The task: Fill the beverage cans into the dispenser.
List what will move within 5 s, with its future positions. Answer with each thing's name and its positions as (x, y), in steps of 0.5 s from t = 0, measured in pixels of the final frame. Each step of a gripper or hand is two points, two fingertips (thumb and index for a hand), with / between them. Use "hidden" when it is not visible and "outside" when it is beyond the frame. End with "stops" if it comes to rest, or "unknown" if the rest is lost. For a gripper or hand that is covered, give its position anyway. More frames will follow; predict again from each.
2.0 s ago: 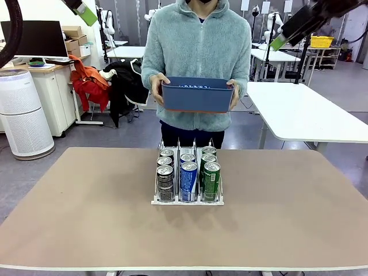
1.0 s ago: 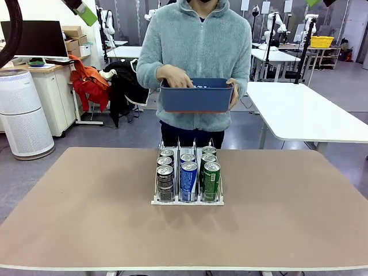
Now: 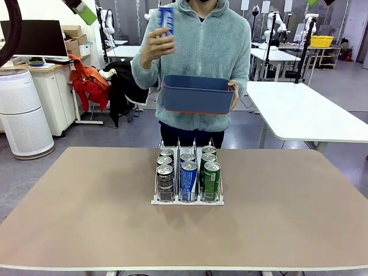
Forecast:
blue beverage can: (166, 26) (121, 64) (120, 72) (121, 64) (124, 67) (126, 67) (124, 67) (123, 71) (123, 72) stops
blue plastic bin: (198, 94) (195, 95) (193, 101) (193, 95) (190, 96) (191, 96) (191, 96) (192, 97) stops
hand on the left: (156, 33)/(168, 29) (135, 64)/(117, 75) (133, 72)/(116, 83) (135, 65)/(117, 75) (137, 66)/(120, 77) (139, 66)/(122, 77) (137, 67)/(120, 78) (136, 68)/(120, 81) (136, 70)/(120, 83) stops
hand on the right: (228, 84)/(233, 105) (224, 85)/(229, 105) (221, 90)/(227, 110) (223, 83)/(227, 104) (220, 85)/(225, 105) (221, 85)/(225, 105) (220, 85)/(226, 105) (222, 86)/(227, 106) stops
robot's left gripper: (93, 23)/(81, 12) (93, 23)/(81, 12) (93, 23)/(81, 12) (93, 23)/(81, 12) (93, 23)/(81, 12) (93, 25)/(81, 14) (98, 36)/(83, 23) (112, 55)/(96, 44) (115, 56)/(99, 45) (116, 63)/(100, 53) (117, 68)/(102, 58)

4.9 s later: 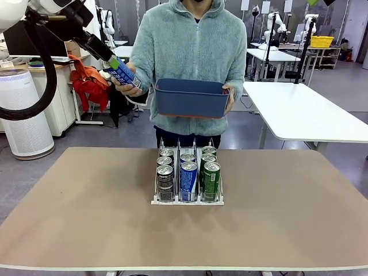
hand on the left: (135, 70)/(118, 84) (135, 70)/(118, 83) (133, 70)/(117, 83) (133, 71)/(116, 85) (134, 71)/(117, 85) (133, 71)/(116, 85) (132, 71)/(114, 85) (131, 71)/(114, 85) (131, 68)/(102, 86) (129, 63)/(93, 83) (115, 92)/(98, 103)
robot's left gripper: (117, 67)/(101, 57) (120, 71)/(105, 61) (124, 73)/(109, 64) (124, 75)/(117, 71) (120, 71)/(119, 70) (121, 72)/(111, 67) stops

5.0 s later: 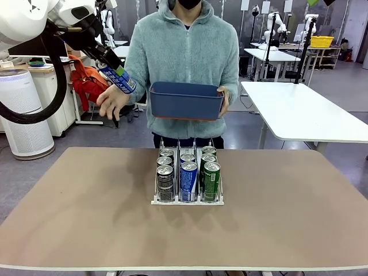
blue beverage can: (116, 76) (121, 80) (140, 95) (150, 103) (156, 110) (168, 122) (177, 148) (180, 156) (183, 167) (186, 175) (186, 178)
blue plastic bin: (186, 101) (191, 93) (194, 93) (195, 93) stops
hand on the left: (115, 92)/(98, 103) (148, 78)/(147, 102) (161, 78)/(160, 101) (164, 79)/(162, 101) (165, 79)/(162, 101) (165, 79)/(163, 101) outside outside outside outside outside
hand on the right: (217, 90)/(221, 111) (222, 82)/(226, 104) (224, 81)/(228, 102) (225, 82)/(229, 102) stops
robot's left gripper: (121, 73)/(111, 68) (124, 75)/(113, 70) (149, 89)/(137, 84) (160, 104)/(148, 98) (158, 104)/(146, 97) (175, 120)/(161, 114) (186, 146)/(171, 139) (189, 152)/(174, 145) (191, 165)/(177, 158) (193, 173)/(179, 166) (194, 176)/(180, 169)

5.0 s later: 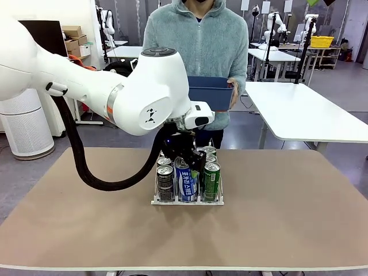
blue beverage can: (188, 181) hidden hidden hidden hidden hidden hidden hidden (190, 172) stops
robot's left gripper: (194, 176)/(180, 169) (196, 179)/(182, 173) (193, 173)/(180, 166) (194, 175)/(181, 169) (196, 179)/(183, 172) (196, 182)/(184, 175) (197, 183)/(183, 175) (198, 181)/(177, 169) (196, 173)/(175, 161) (196, 176)/(175, 163) (197, 170)/(176, 158)

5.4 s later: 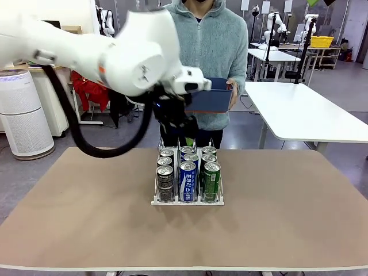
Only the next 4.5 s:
robot's left gripper: (191, 147)/(172, 134) (153, 112)/(136, 100) (124, 63)/(107, 52) (118, 44)/(100, 33) (119, 44)/(100, 34) (113, 10)/(94, 6) outside outside stops

